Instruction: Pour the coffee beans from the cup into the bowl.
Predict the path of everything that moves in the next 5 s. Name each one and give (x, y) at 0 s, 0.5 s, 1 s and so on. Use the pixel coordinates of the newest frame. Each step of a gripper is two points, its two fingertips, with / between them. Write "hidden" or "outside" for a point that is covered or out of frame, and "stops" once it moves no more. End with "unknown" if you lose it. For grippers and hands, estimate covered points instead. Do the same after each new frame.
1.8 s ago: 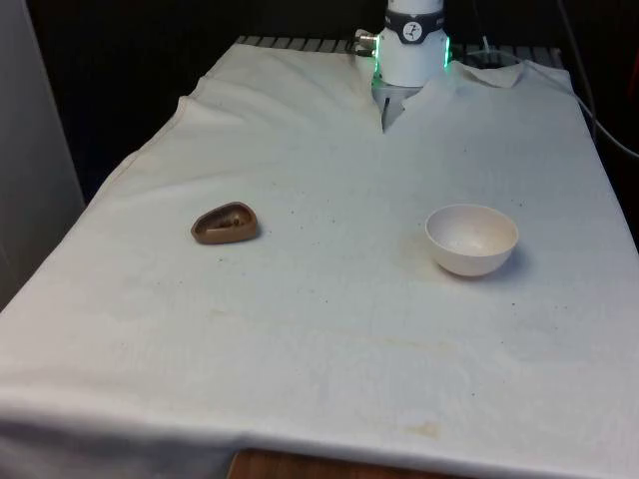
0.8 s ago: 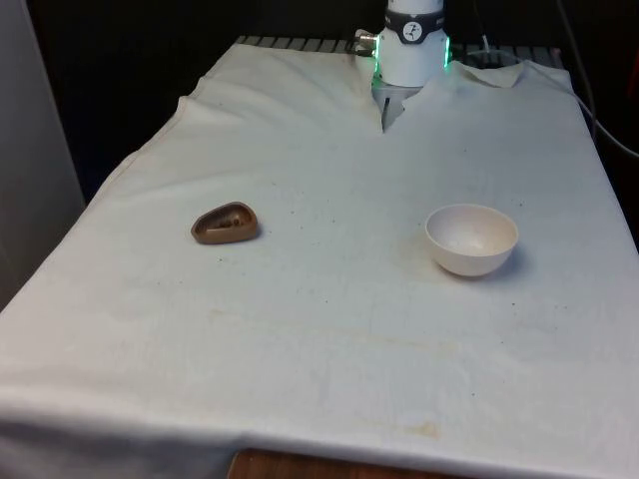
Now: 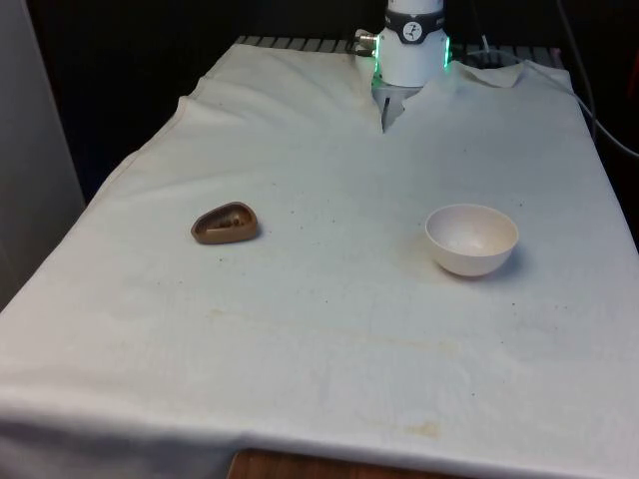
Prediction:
black robot gripper: outside outside outside (270, 37)/(337, 54) (257, 51)/(321, 70) (243, 58)/(304, 79) (233, 64)/(289, 87) (235, 65)/(285, 90) (236, 67)/(281, 93) (238, 69)/(278, 97) (236, 76)/(270, 107)

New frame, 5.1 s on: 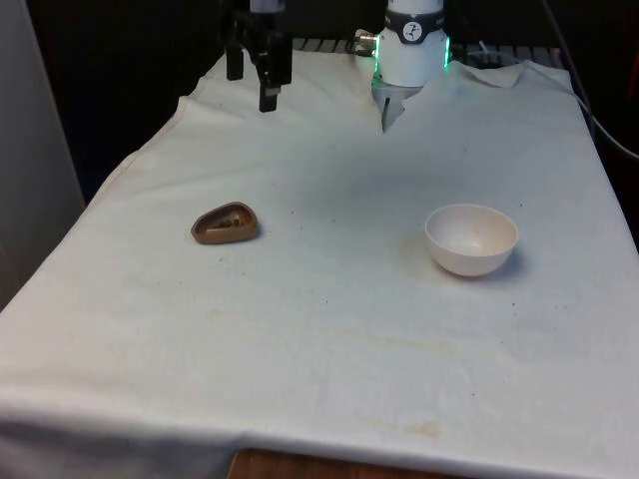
black robot gripper: (235, 79)/(268, 110) (233, 88)/(260, 122) (237, 92)/(257, 127) (243, 98)/(257, 133) (250, 105)/(257, 141) (254, 112)/(255, 149) (256, 120)/(252, 156) (258, 125)/(248, 161) (261, 131)/(246, 166) (264, 137)/(244, 172) (267, 143)/(242, 177)

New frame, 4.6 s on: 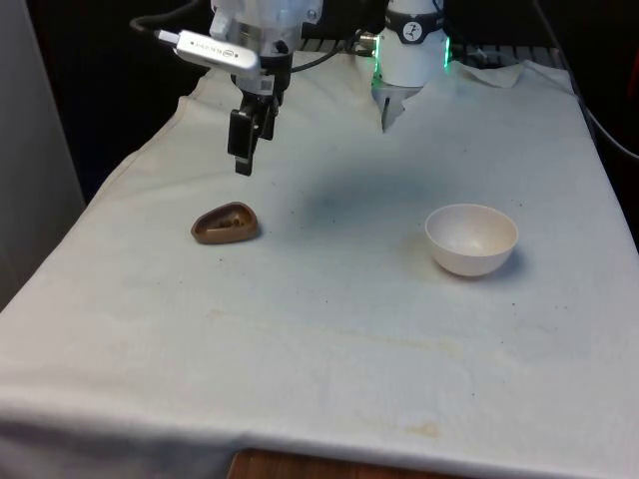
black robot gripper: (265, 139)/(244, 174) (268, 144)/(241, 177) (271, 149)/(239, 181) (274, 152)/(237, 183) (276, 154)/(236, 184) (276, 159)/(235, 188) (279, 168)/(236, 196) (280, 175)/(236, 202) (279, 181)/(234, 205) (279, 186)/(232, 208) (278, 190)/(229, 210)

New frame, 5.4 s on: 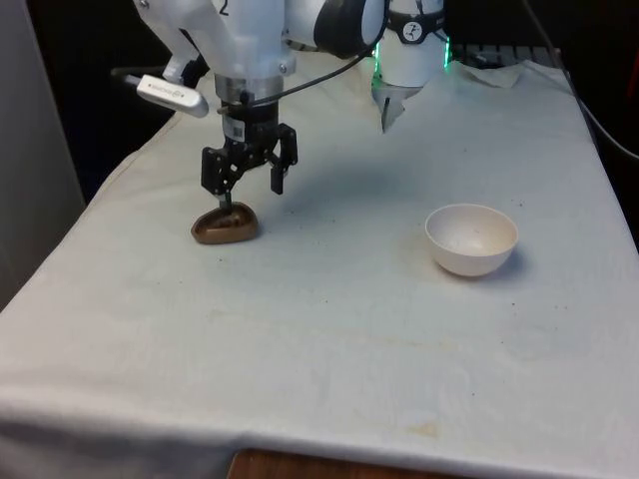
brown wooden cup: (226, 224) (226, 224) (226, 224) (226, 224) (229, 222) (232, 221) (233, 215) (241, 195) (260, 169) (282, 144) (303, 122)
coffee beans: (228, 223) (228, 223) (228, 223) (228, 223) (213, 213) (198, 232) (195, 249) stops
black robot gripper: (277, 193)/(227, 213) (278, 196)/(226, 215) (278, 197)/(228, 216) (274, 202)/(233, 219) (264, 210)/(245, 218) (259, 214)/(252, 218) (259, 208)/(252, 212) (267, 189)/(260, 193) (283, 163)/(278, 167) (303, 137)/(298, 141) (321, 114)/(317, 119)

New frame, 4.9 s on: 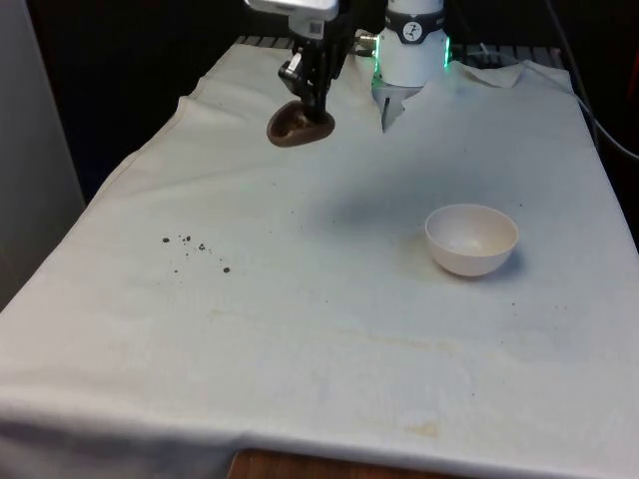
brown wooden cup: (300, 124) (319, 113) (337, 103) (356, 93) (370, 93) (381, 93) (381, 92) (385, 91) (389, 91) (394, 92) (399, 95)
black robot gripper: (318, 117)/(313, 121) (333, 105)/(329, 110) (348, 94)/(344, 99) (363, 83)/(359, 88) (373, 81)/(370, 87) (381, 80)/(379, 86) (379, 78)/(377, 85) (379, 77)/(380, 83) (378, 76)/(382, 81) (379, 76)/(386, 81) (381, 78)/(389, 82)

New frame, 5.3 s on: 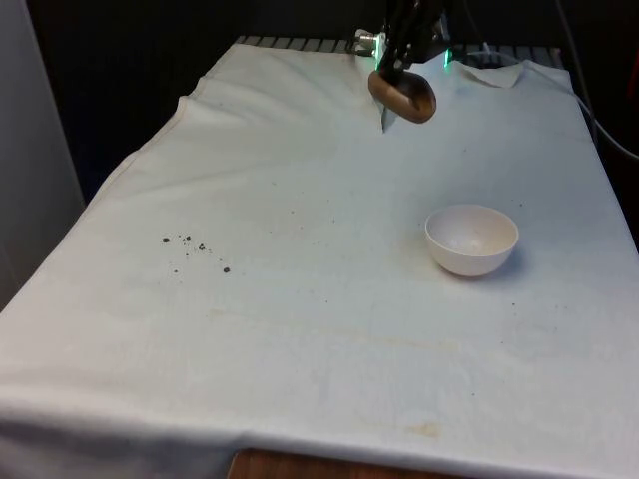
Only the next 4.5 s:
brown wooden cup: (402, 97) (409, 100) (414, 109) (417, 119) (421, 129) (416, 127) (411, 125) (407, 124) (413, 130) (426, 133)
black robot gripper: (382, 79)/(390, 83) (385, 81)/(394, 85) (386, 88)/(396, 93) (387, 98)/(398, 102) (387, 107)/(399, 111) (380, 105)/(393, 108) (372, 103)/(387, 106) (368, 102)/(383, 105) (375, 108)/(390, 111) (389, 110)/(405, 114)

